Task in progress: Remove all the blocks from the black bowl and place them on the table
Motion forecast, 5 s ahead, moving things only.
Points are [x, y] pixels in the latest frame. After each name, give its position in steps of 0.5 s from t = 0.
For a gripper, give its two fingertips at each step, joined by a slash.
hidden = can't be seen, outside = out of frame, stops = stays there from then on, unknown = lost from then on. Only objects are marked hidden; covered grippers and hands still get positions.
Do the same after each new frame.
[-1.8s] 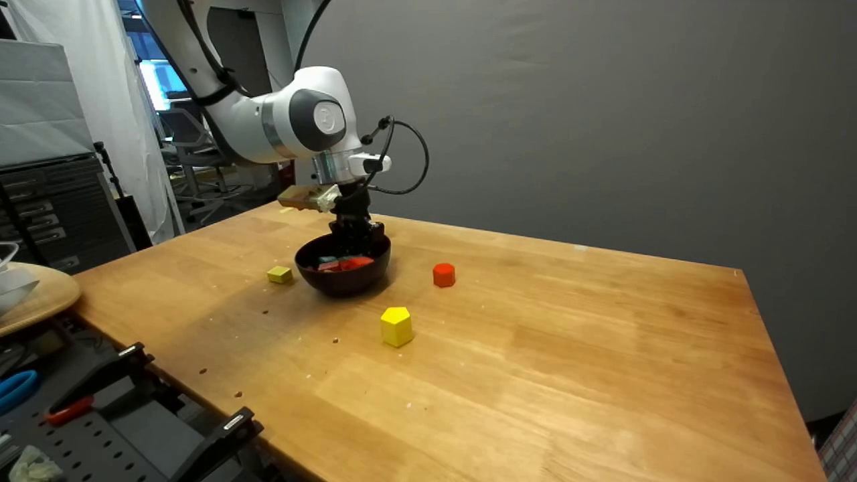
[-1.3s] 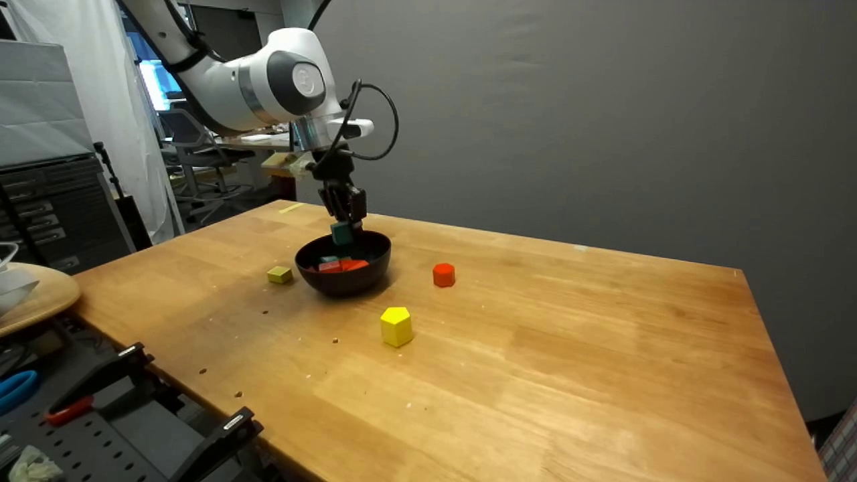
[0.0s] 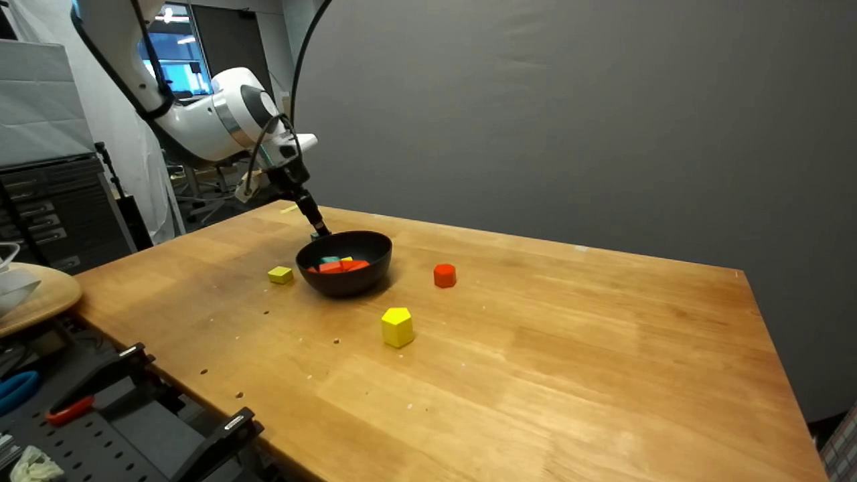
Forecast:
black bowl: [344, 264] [344, 264] [344, 264] [344, 264] [344, 264] [343, 264] [340, 263] [331, 261] [322, 258] [331, 261] [337, 261]
red rectangular block: [329, 268] [329, 268] [329, 268] [329, 268] [329, 268] [326, 268] [324, 268] hidden hidden [335, 260] [336, 248]
teal cube: [329, 261] [329, 261] [329, 261] [329, 261] [329, 261] [328, 261] [327, 260] [325, 250] [324, 240] [342, 244] [356, 242]
small yellow block: [347, 261] [347, 261] [347, 261] [347, 261] hidden hidden hidden hidden hidden [366, 257] [367, 256]
gripper: [325, 235]/[320, 228] [311, 217]/[293, 213] [307, 215]/[287, 215] [339, 238]/[312, 231] [345, 261]/[320, 247] [341, 275]/[317, 259] [338, 286]/[318, 268] [330, 282]/[320, 267] [306, 287]/[314, 270] [321, 284]/[332, 267] [329, 272]/[338, 258]

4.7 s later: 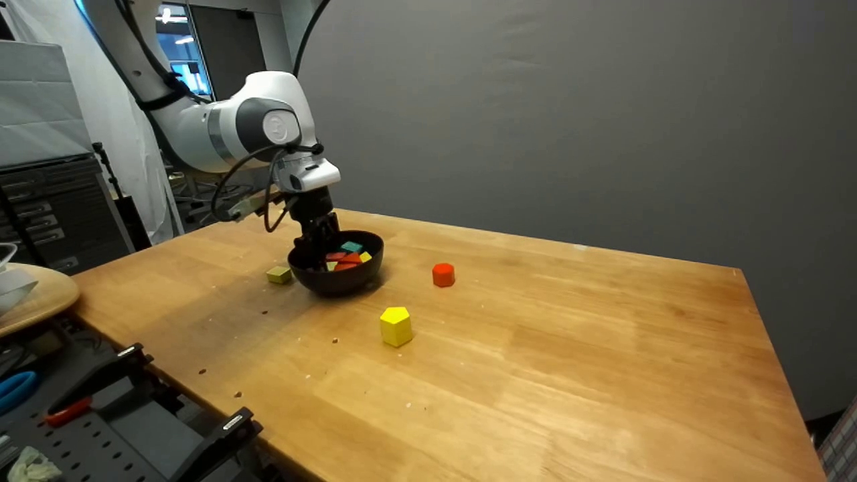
pale yellow block: [329, 266] [329, 249] [301, 209] [253, 205] [242, 242] [245, 256] stops
red rectangular block: [335, 260] [334, 241] [305, 200] [254, 197] [239, 234] [241, 248] stops
teal cube: [351, 248] [356, 241] [335, 262] stops
gripper: [327, 282]/[336, 268] [327, 261]/[334, 247] [301, 215]/[304, 203] [250, 213]/[247, 201] [248, 247]/[238, 237] [272, 227]/[257, 222] [311, 211]/[292, 207] [315, 218]/[289, 215] [323, 227]/[293, 224] [356, 250]/[331, 245] [365, 266]/[346, 260]

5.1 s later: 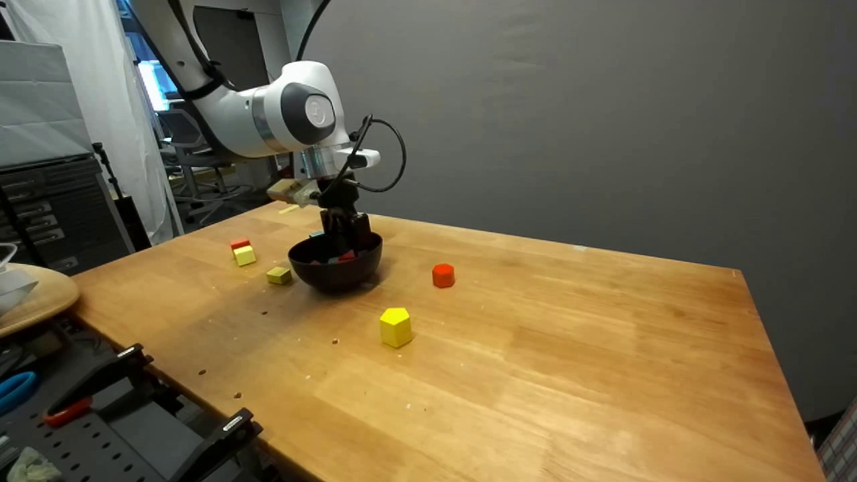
red angular block: [348, 257] [347, 253] [343, 210] [353, 196] [358, 206] [362, 218] [366, 226] stops
gripper: [364, 266]/[347, 260] [363, 261]/[351, 256] [353, 210]/[340, 204] [360, 191]/[348, 185] [373, 225]/[363, 218] [367, 215]/[350, 204] [349, 224]/[335, 212] [330, 264]/[323, 240] [328, 287]/[321, 262] [351, 273]/[343, 259] [337, 257]/[333, 249]

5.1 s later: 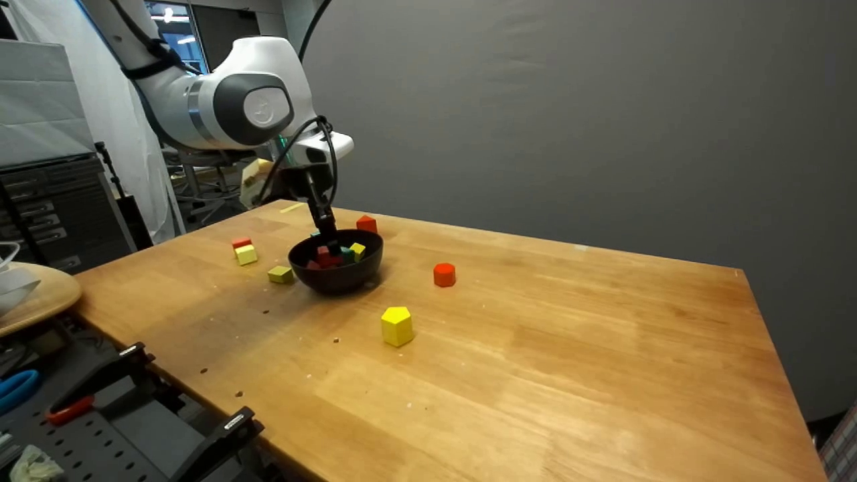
red wedge block: [327, 256] [336, 224] [380, 223] [427, 224] [429, 247] stops
gripper: [335, 254]/[332, 246] [340, 223]/[339, 214] [402, 179]/[402, 172] [435, 215]/[436, 208] [431, 224]/[432, 210] [404, 186]/[394, 172] [378, 152]/[361, 145] [364, 156]/[333, 154] [368, 158]/[330, 157] [355, 208]/[320, 200] [338, 230]/[302, 219]

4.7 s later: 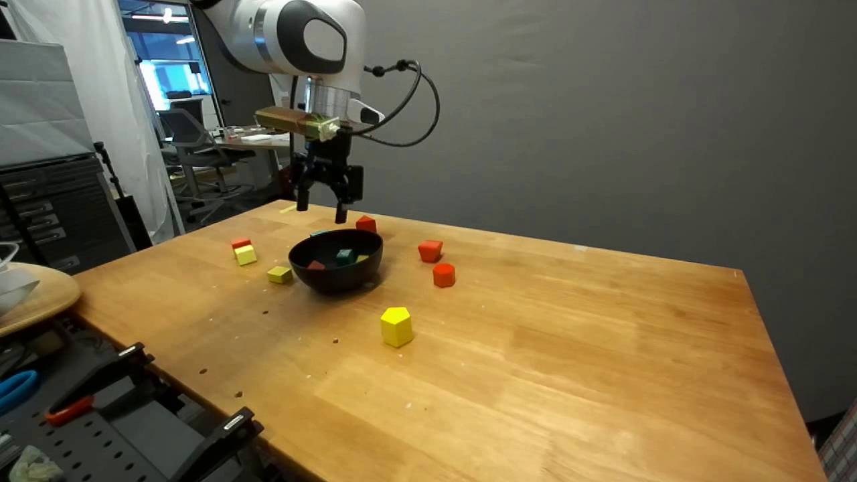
teal cube: [344, 257] [344, 257] [344, 257] [344, 257] [345, 256] [345, 255] [332, 249] [282, 230] [265, 253] [254, 295] [241, 359]
small yellow block: [362, 260] [362, 260] [362, 260] [361, 260] [360, 259] [359, 258] [343, 252] [290, 235] [274, 260] [268, 305] [270, 356]
gripper: [341, 223]/[305, 212] [338, 235]/[303, 224] [344, 249]/[314, 240] [361, 259]/[330, 257] [371, 260]/[339, 261] [372, 264]/[354, 264] [357, 260]/[339, 259] [304, 240]/[287, 235] [266, 256]/[251, 246] [273, 312]/[258, 299] [275, 359]/[247, 334]

